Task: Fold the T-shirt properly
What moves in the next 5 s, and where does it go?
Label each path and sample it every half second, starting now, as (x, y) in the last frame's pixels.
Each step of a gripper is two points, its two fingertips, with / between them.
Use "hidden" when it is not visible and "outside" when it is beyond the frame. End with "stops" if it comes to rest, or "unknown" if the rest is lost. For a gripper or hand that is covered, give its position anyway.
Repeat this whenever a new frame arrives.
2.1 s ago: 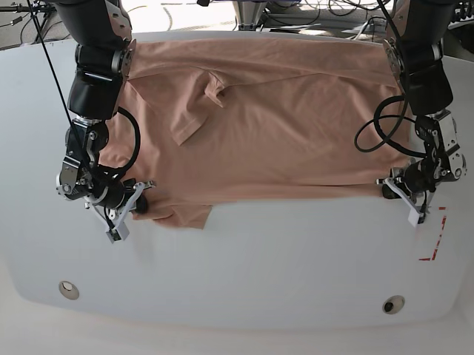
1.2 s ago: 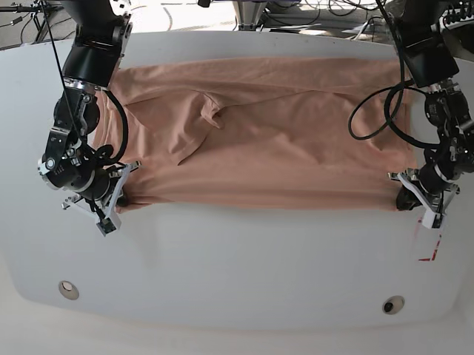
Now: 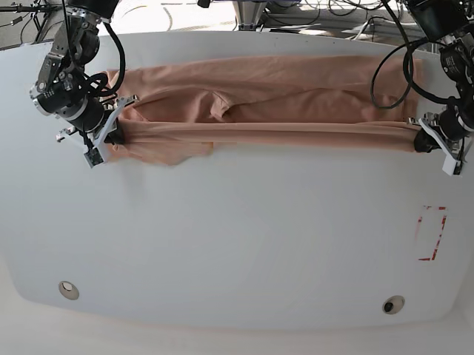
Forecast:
salmon pink T-shirt: (265, 106) (263, 100) (261, 95) (261, 94) (261, 94) (257, 95) (248, 106) (243, 115) (241, 119) stops
robot's left gripper: (421, 155)/(420, 154) (417, 126)/(416, 125) (420, 107)/(413, 105) (426, 118)/(404, 110) (413, 101)/(396, 96) (404, 100)/(397, 98) (386, 129)/(377, 125) (387, 133)/(376, 129) (401, 145)/(383, 140) (421, 145)/(405, 145) (405, 132)/(391, 132)
robot's right gripper: (119, 141)/(118, 141) (125, 123)/(125, 123) (134, 106)/(120, 111) (132, 121)/(105, 130) (139, 120)/(137, 121) (148, 107)/(146, 107) (131, 113)/(129, 114) (114, 126)/(112, 126) (112, 130)/(111, 130) stops

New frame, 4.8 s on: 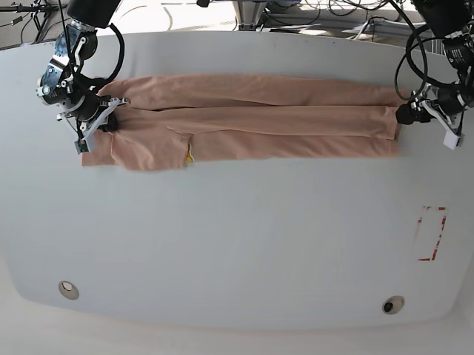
salmon pink T-shirt: (241, 120) (241, 120) (239, 119) (232, 121) (208, 121) (197, 121) stops
robot's left gripper: (416, 127)/(401, 128) (394, 133)/(380, 132) (378, 127)/(376, 127) (360, 145)/(358, 143) (302, 143)/(300, 141) (254, 141)/(252, 138) (246, 141)/(240, 135) (221, 138)/(208, 119) (279, 159)/(265, 148) (271, 142)/(268, 141) (273, 137)/(270, 136)
robot's right gripper: (113, 130)/(111, 130) (112, 130)/(111, 130) (114, 130)/(112, 130) (114, 130)/(112, 130) (114, 130)/(113, 130) (114, 130)/(113, 130) (114, 133)/(112, 133) (114, 133)/(113, 133) (114, 134)/(112, 134) (109, 160)/(107, 161) (83, 162)/(60, 161)

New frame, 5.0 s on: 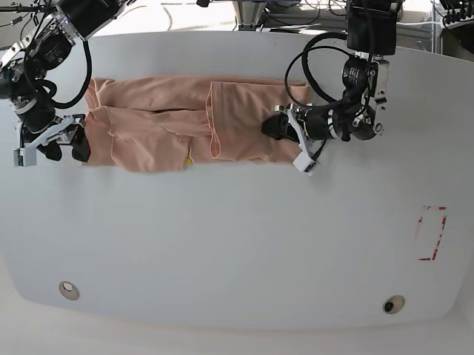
salmon pink T-shirt: (195, 122) (197, 124) (200, 126) (202, 126) (206, 130) (221, 136) (236, 142) (240, 144) (239, 144) (238, 146) (249, 140)
robot's left gripper: (273, 137)/(270, 136) (278, 141)/(275, 140) (283, 143)/(280, 141) (284, 143)/(281, 142) (282, 142)/(279, 141) (269, 153)/(266, 152) (255, 159)/(252, 158) (254, 159)/(251, 157) (254, 159)/(251, 157) (254, 158)/(249, 156) (267, 158)/(257, 152)
robot's right gripper: (83, 162)/(60, 161) (82, 141)/(69, 129) (105, 142)/(92, 131) (126, 142)/(116, 136) (125, 149)/(124, 148) (170, 157)/(168, 158) (241, 156)/(239, 157) (252, 167)/(250, 168) (248, 170)/(244, 172) (277, 182)/(245, 198) (285, 187)/(253, 204)

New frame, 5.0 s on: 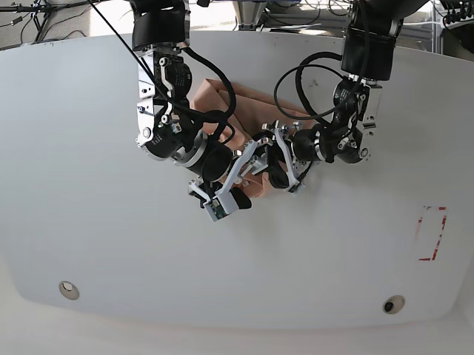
salmon pink T-shirt: (249, 140) (266, 144) (283, 148) stops
robot's left gripper: (267, 158)/(257, 152) (310, 179)/(298, 174) (332, 201)/(320, 195) (469, 202)/(457, 201) outside outside outside outside (435, 167)/(422, 163) (362, 148)/(350, 143) (334, 146)/(322, 140)
robot's right gripper: (285, 187)/(253, 204) (288, 186)/(255, 206) (281, 172)/(250, 190) (275, 174)/(245, 190) (290, 166)/(262, 182) (295, 171)/(291, 173) (341, 169)/(337, 174) (360, 165)/(345, 182) (308, 195)/(276, 219) (297, 204)/(265, 221) (290, 199)/(274, 205)

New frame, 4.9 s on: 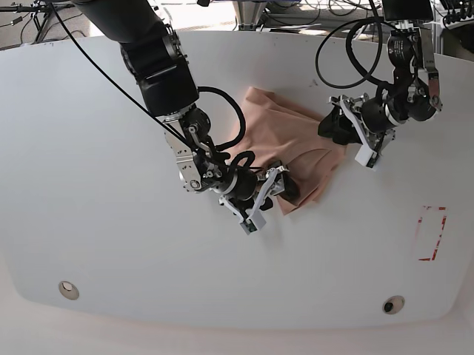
salmon pink T-shirt: (286, 149) (287, 151) (287, 153) (289, 155) (296, 160) (300, 165) (299, 166) (299, 166) (296, 164) (273, 156) (243, 145)
robot's left gripper: (335, 147)/(322, 141) (336, 144)/(324, 139) (336, 140)/(324, 135) (336, 138)/(324, 134) (327, 151)/(314, 143) (322, 142)/(309, 134) (321, 142)/(308, 134) (329, 145)/(320, 141) (341, 155)/(335, 154) (312, 166)/(306, 165) (279, 182)/(274, 178)
robot's right gripper: (294, 199)/(272, 208) (292, 214)/(289, 216) (323, 218)/(320, 220) (336, 223)/(307, 241) (336, 226)/(302, 252) (340, 225)/(307, 250) (340, 217)/(309, 243) (291, 209)/(282, 215) (272, 196)/(264, 201) (243, 168)/(236, 172) (207, 140)/(200, 143)

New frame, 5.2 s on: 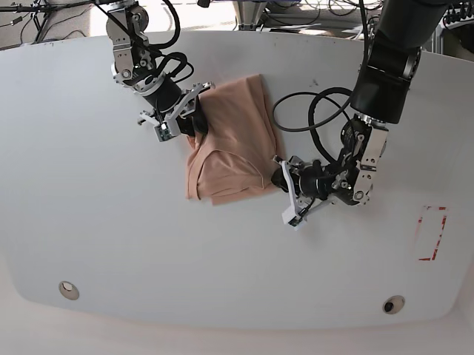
salmon pink T-shirt: (233, 141) (233, 139) (233, 138) (237, 140) (241, 142) (279, 145) (369, 149) (406, 144) (431, 137) (455, 130) (455, 130)
robot's left gripper: (280, 193)/(275, 189) (279, 242)/(272, 237) (265, 192)/(258, 189) (227, 176)/(219, 172) (229, 151)/(223, 147) (269, 155)/(264, 151) (370, 158)/(366, 153) (437, 144)/(433, 140) (448, 179)/(442, 176) (466, 142)/(460, 141) (440, 160)/(433, 159)
robot's right gripper: (206, 134)/(199, 136) (211, 150)/(204, 154) (165, 167)/(157, 169) (135, 174)/(127, 176) (137, 177)/(128, 179) (136, 179)/(128, 181) (140, 178)/(132, 180) (144, 177)/(136, 179) (151, 176)/(143, 178) stops

